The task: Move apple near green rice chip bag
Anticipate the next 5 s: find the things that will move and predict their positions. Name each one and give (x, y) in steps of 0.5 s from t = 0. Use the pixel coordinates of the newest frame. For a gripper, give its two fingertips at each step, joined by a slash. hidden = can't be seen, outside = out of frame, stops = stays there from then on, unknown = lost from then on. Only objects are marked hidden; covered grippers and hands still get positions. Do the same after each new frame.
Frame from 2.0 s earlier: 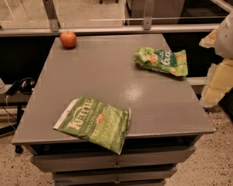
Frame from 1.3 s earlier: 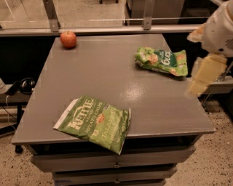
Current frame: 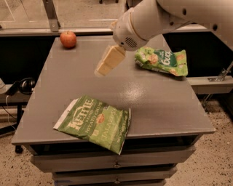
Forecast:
red apple: (68, 40) (68, 40) (68, 40) (68, 40) (68, 40) (68, 40) (68, 40) (70, 38) (70, 37) (76, 36) (90, 29)
robot gripper: (98, 74)/(111, 26) (90, 75)/(107, 29) (78, 68)/(98, 29) (73, 60)/(94, 27) (71, 55)/(90, 25) (68, 51)/(86, 24) (63, 47)/(82, 24) (64, 41)/(75, 30) (64, 39)/(72, 32) (69, 36)/(78, 29) (83, 30)/(93, 22)

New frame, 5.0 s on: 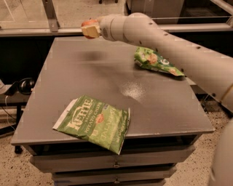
red apple: (90, 29) (106, 46) (121, 62) (133, 75) (135, 78) (136, 78) (136, 78) (150, 66) (154, 63) (153, 64) (153, 65)
robot gripper: (83, 30)/(93, 22) (98, 47)/(109, 39) (113, 64)/(125, 55) (124, 79)/(138, 68) (126, 83)/(142, 72) (127, 84)/(142, 72) (127, 84)/(143, 72) (140, 73)/(158, 60) (144, 70)/(162, 56) (144, 71)/(162, 57) (143, 72)/(161, 58)

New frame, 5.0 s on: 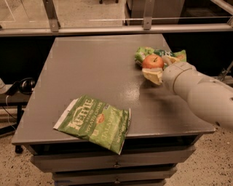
red apple: (153, 65) (153, 67) (153, 66) (155, 65) (150, 69) (152, 71) stops
robot gripper: (143, 72)/(161, 58) (144, 74)/(160, 61) (144, 73)/(161, 60) (143, 72)/(167, 56) (134, 78)/(176, 51) (134, 73)/(178, 46) (134, 60)/(181, 33) (141, 60)/(187, 36) (138, 60)/(184, 37) (149, 49)/(192, 27) (163, 31)/(208, 9)

